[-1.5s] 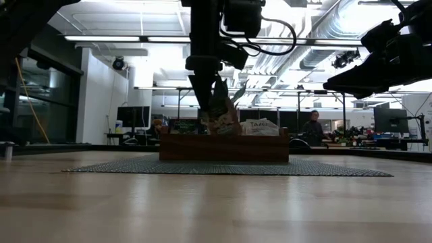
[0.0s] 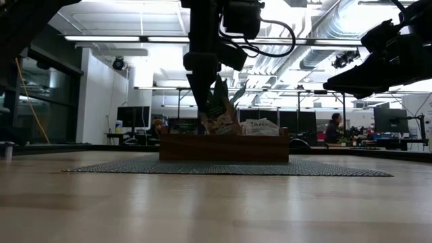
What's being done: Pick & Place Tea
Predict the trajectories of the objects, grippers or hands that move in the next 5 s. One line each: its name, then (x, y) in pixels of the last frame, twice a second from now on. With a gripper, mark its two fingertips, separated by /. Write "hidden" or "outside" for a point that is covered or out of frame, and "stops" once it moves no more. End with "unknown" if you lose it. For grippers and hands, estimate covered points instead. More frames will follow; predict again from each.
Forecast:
orange and green tea packet: (220, 121) (221, 128) (222, 136) (222, 142) stops
robot's left gripper: (203, 106)/(203, 106) (204, 106)/(203, 106) (203, 104)/(202, 106) (189, 87)/(185, 85) (73, 76)/(49, 59) outside outside outside outside outside (22, 126)/outside

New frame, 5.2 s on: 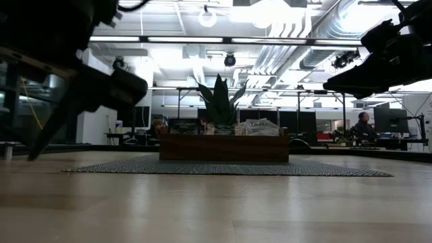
robot's left gripper: (31, 142)/outside (30, 153)/outside (17, 175)/outside outside outside outside outside outside outside outside (33, 126)/(33, 126)

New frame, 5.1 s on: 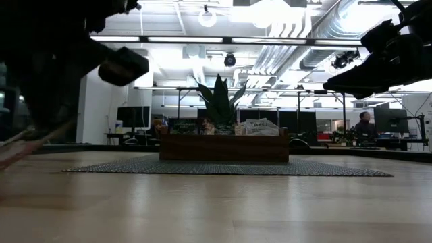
orange and green tea packet: (24, 146) (146, 88) (190, 95) (211, 98) (218, 100) (224, 117) (223, 128) (222, 133) (223, 134) (222, 138) (222, 138)
robot's left gripper: (42, 115)/(42, 115) (130, 54)/(130, 54) (179, 68)/(179, 68) (205, 74)/(205, 74) (212, 77)/(212, 77) (222, 89)/(222, 89) (219, 96)/(219, 96) (222, 107)/(222, 107) (220, 107)/(220, 108) (224, 100)/(223, 105) (226, 87)/(225, 91)

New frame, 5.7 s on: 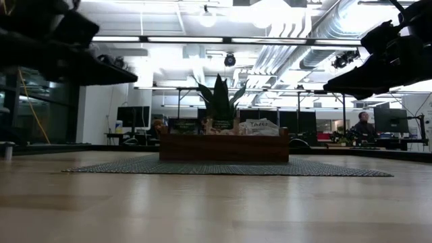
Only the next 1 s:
robot's left gripper: (143, 70)/(137, 70) (117, 60)/(105, 58) (85, 27)/(63, 21)

